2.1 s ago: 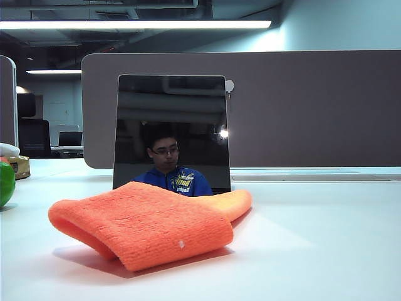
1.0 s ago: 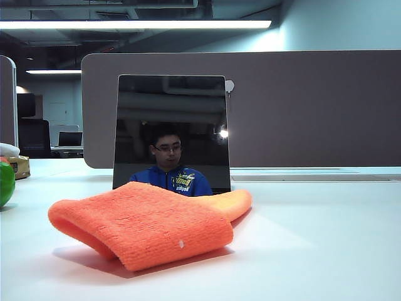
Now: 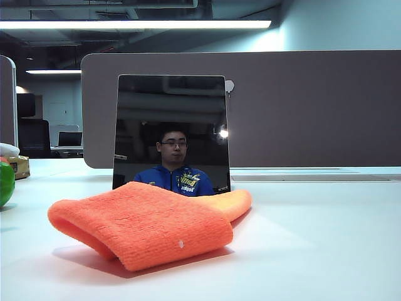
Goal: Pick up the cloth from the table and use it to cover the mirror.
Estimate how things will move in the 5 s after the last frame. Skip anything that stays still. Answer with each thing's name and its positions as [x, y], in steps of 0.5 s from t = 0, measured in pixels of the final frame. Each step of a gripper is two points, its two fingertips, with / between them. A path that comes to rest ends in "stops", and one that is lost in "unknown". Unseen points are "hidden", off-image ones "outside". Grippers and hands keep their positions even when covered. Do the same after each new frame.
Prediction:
robot's left gripper: outside [17, 73]/[17, 72] [41, 78]/[41, 78] [49, 108]/[49, 107] [51, 114]/[53, 112] [48, 118]/[56, 107] stops
robot's right gripper: outside outside [323, 66]/[323, 66] [259, 98]/[259, 98] [242, 130]/[244, 130] [233, 159]/[246, 162] [227, 183]/[245, 188] [225, 179]/[242, 184] [232, 198]/[238, 200] [226, 154]/[226, 154] [236, 129]/[236, 129]

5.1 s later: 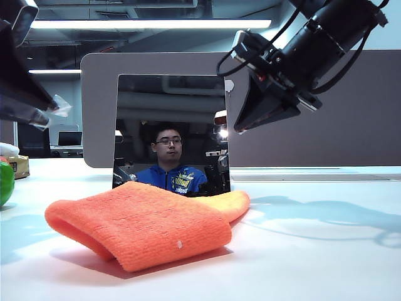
orange cloth: [145, 224] [145, 224] [145, 224] [145, 224] [144, 227] [135, 239] [130, 245] stops
robot's left gripper: [46, 121]/[55, 109] [28, 169]/[49, 127] [50, 198]/[73, 159] [70, 205]/[89, 160] [71, 202]/[87, 138] [97, 226]/[118, 173] [97, 196]/[131, 178] [38, 228]/[79, 205] [24, 240]/[65, 217] [34, 235]/[69, 213] [25, 242]/[57, 222]

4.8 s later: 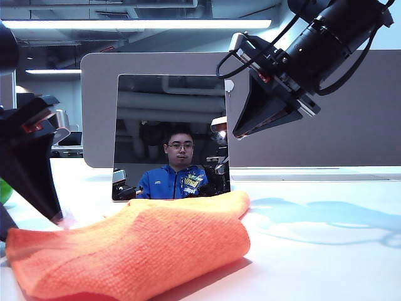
orange cloth: [130, 245] [130, 245] [132, 244] [135, 242] [135, 222] [127, 183] [107, 168] [96, 141] [88, 140] [88, 150] [88, 157]
robot's left gripper: [26, 241]/[62, 219] [31, 236]/[49, 226] [35, 237]/[35, 237] [69, 208]/[70, 208] [80, 147]/[81, 146] [66, 60]/[67, 59] [60, 39]/[61, 38] outside outside outside outside
robot's right gripper: [234, 136]/[234, 136] [234, 136]/[234, 136] [234, 136]/[234, 136] [235, 136]/[235, 136] [248, 153]/[248, 153] [242, 157]/[242, 157] [237, 155]/[237, 155] [235, 152]/[235, 152] [230, 156]/[232, 157] [227, 165]/[241, 172] [221, 157]/[231, 169]

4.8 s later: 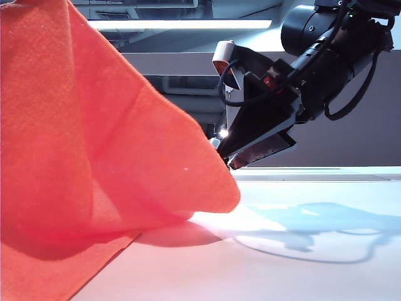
orange cloth: [88, 157] [88, 157] [89, 158] [89, 154] [89, 152] [91, 144] [101, 128] [130, 114] [156, 106] [168, 102] [173, 104]
robot's left gripper: outside outside outside outside outside outside outside outside [65, 3]/[65, 2] outside [97, 16]/[98, 16]
robot's right gripper: [219, 156]/[231, 168] [239, 167]/[242, 180] [226, 172]/[224, 183] [227, 205]/[227, 209] [223, 204]/[224, 205] [216, 155]/[216, 155] [219, 110]/[219, 110] [231, 37]/[231, 37] [242, 20]/[242, 20] [243, 33]/[243, 33] [242, 35]/[242, 34]

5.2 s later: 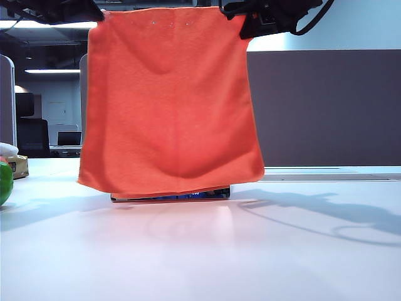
orange cloth: [171, 104] [179, 115] [179, 119] [176, 121] [169, 129] [168, 131] [170, 130] [172, 129] [167, 133] [163, 137] [163, 139]
robot's left gripper: [100, 16]/[101, 15] [102, 36]/[103, 36] [97, 47]/[97, 47] [106, 49]/[106, 49] [105, 58]/[106, 58] [104, 65]/[105, 65] [106, 70]/[107, 70] [106, 71]/[107, 71] [105, 76]/[105, 76] [107, 95]/[108, 95] [109, 103]/[109, 103]
robot's right gripper: [244, 37]/[244, 37] [242, 43]/[243, 43] [245, 50]/[245, 49] [241, 56]/[241, 56] [239, 70]/[239, 70] [238, 74]/[238, 74] [237, 68]/[237, 68] [237, 60]/[238, 60] [237, 75]/[237, 75] [236, 79]/[237, 79] [237, 93]/[237, 93]

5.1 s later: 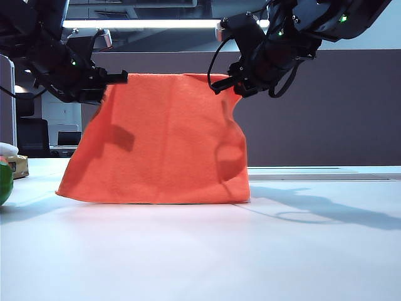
robot's left gripper: [109, 104]/[109, 104] [108, 104]/[109, 104] [108, 105]/[109, 105] [108, 108]/[109, 108] [67, 103]/[96, 106] [62, 89]/[91, 92] [57, 54]/[58, 54] outside outside stops
robot's right gripper: [237, 93]/[237, 93] [234, 76]/[241, 73] [230, 73]/[245, 70] [233, 109]/[247, 105] [232, 101]/[251, 96] [240, 97]/[264, 91] [267, 57]/[280, 54] outside outside outside outside

